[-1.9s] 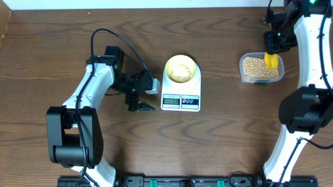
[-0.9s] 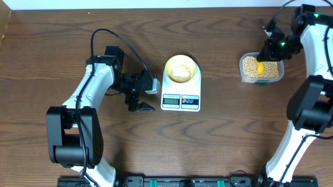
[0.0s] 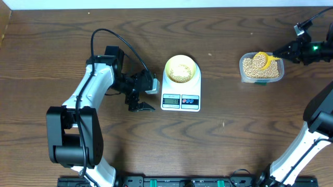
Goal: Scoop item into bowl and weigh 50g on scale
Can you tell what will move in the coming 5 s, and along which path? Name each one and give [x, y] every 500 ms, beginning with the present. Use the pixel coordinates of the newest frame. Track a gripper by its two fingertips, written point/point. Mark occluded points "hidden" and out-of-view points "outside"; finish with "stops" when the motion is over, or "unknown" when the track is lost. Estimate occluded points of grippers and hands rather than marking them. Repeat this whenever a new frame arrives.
yellow plastic scoop: [263, 61] [266, 61] [267, 54] [256, 44] [224, 44] [197, 46] [190, 46] [192, 48] [187, 52] [186, 56] [184, 56]
robot's right gripper: [274, 53]/[274, 53] [278, 54]/[278, 54] [282, 49]/[282, 49] [276, 39]/[276, 39] [237, 37]/[237, 37] [208, 38]/[208, 38] [202, 38]/[202, 38] [201, 41]/[201, 41] [195, 46]/[195, 46] [192, 50]/[192, 50] [188, 51]/[188, 51]

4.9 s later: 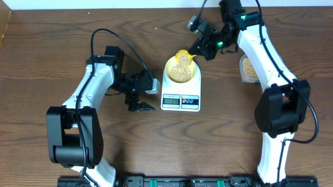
yellow plastic scoop: [184, 57] [184, 51] [181, 49] [187, 38] [215, 23] hidden hidden hidden [265, 58] [259, 62] [267, 61]
robot's right gripper: [189, 52]/[189, 52] [187, 48]/[187, 48] [183, 49]/[183, 49] [187, 38]/[187, 38] [221, 21]/[221, 21] outside outside [266, 31]/[266, 31] [264, 49]/[264, 49] [258, 54]/[258, 54] [276, 54]/[276, 54]

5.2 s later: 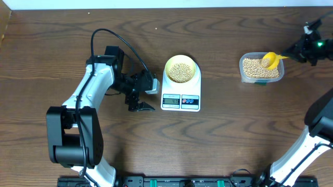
yellow plastic scoop: [272, 60] [257, 48] [242, 36] [223, 29] [200, 25] [190, 35] [186, 45] [186, 47] [186, 49] [185, 49] [183, 50]
robot's left gripper: [157, 86]/[154, 109] [150, 88]/[147, 111] [147, 89]/[144, 111] [147, 89]/[144, 111] [147, 89]/[144, 111] [147, 81]/[144, 104] [147, 72]/[145, 95] [153, 74]/[151, 97] [161, 83]/[159, 107] [160, 87]/[156, 111] [160, 87]/[156, 111]
robot's right gripper: [283, 53]/[283, 53] [286, 42]/[286, 42] [265, 29]/[265, 29] [221, 22]/[221, 22] [206, 19]/[206, 19] [200, 28]/[200, 28] [195, 38]/[195, 38] [194, 40]/[194, 40] [194, 42]/[194, 42] [194, 42]/[194, 42] [190, 44]/[190, 44]

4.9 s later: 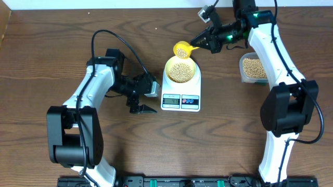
yellow plastic scoop: [184, 50] [181, 51] [183, 49] [183, 46] [181, 46] [180, 47] [180, 47] [180, 47] [180, 47] [180, 53] [181, 58]
robot's right gripper: [191, 43]/[191, 43] [188, 46]/[188, 46] [190, 45]/[190, 45] [189, 42]/[189, 42] [186, 43]/[186, 43] [186, 43]/[186, 43] [186, 43]/[186, 43] [186, 43]/[186, 43] [186, 43]/[186, 43] [185, 52]/[185, 52] [179, 57]/[179, 57]

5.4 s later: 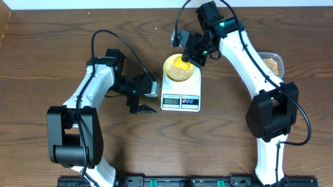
yellow plastic scoop: [182, 63] [182, 72] [182, 71] [183, 62] [184, 57] [185, 52] [181, 61] [183, 60] [177, 64] [174, 66] [179, 61]
robot's right gripper: [183, 60]/[183, 60] [183, 68]/[183, 68] [183, 67]/[183, 67] [191, 53]/[191, 53] [193, 46]/[193, 46] [193, 45]/[193, 45] [185, 55]/[185, 55] [184, 54]/[184, 54] [180, 66]/[180, 66] [183, 71]/[183, 71] [190, 64]/[190, 64]

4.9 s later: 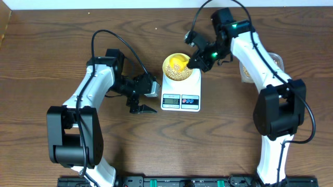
yellow plastic scoop: [178, 63] [182, 52] [181, 47] [182, 46] [183, 52] [181, 56] [179, 59] [179, 65] [179, 73] [178, 72] [187, 49]
robot's right gripper: [189, 66]/[189, 66] [193, 56]/[193, 56] [191, 51]/[191, 51] [192, 50]/[192, 50] [193, 57]/[193, 57] [187, 60]/[187, 60] [187, 64]/[187, 64] [188, 67]/[188, 67] [190, 76]/[190, 76] [189, 74]/[189, 74] [199, 56]/[199, 56]

